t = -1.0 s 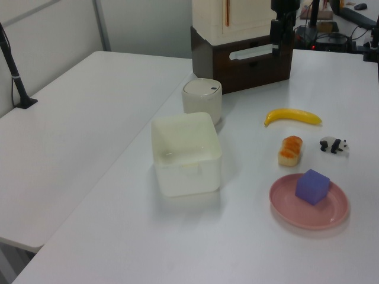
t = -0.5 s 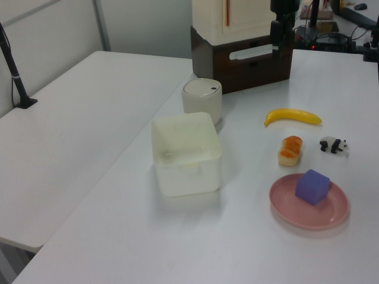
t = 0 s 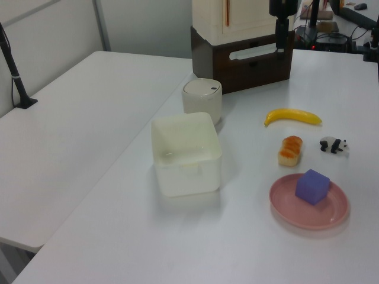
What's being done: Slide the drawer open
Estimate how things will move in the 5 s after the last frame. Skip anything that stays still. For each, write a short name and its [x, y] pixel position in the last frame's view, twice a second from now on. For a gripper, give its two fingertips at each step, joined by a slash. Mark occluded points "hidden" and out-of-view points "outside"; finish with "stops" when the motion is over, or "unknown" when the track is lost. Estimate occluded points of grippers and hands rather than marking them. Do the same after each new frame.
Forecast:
dark brown drawer with white handle: [253, 51] [253, 51] [253, 51] [253, 51] [253, 51] [253, 51] [253, 51] [253, 52] [255, 53] [259, 56] [263, 59]
gripper: [281, 47]/[280, 59] [263, 48]/[267, 62] [250, 50]/[258, 66] [250, 51]/[258, 65] [254, 55]/[261, 68] [252, 51]/[258, 63] [252, 50]/[258, 60] [254, 54]/[256, 58] [255, 55]/[256, 57] [262, 60]/[263, 63] [266, 65]/[268, 67]

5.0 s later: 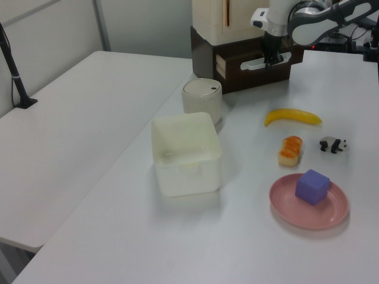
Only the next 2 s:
gripper: [266, 65]/[268, 67] [262, 60]/[269, 74] [264, 57]/[267, 72] [273, 56]/[266, 70] [282, 49]/[274, 61]

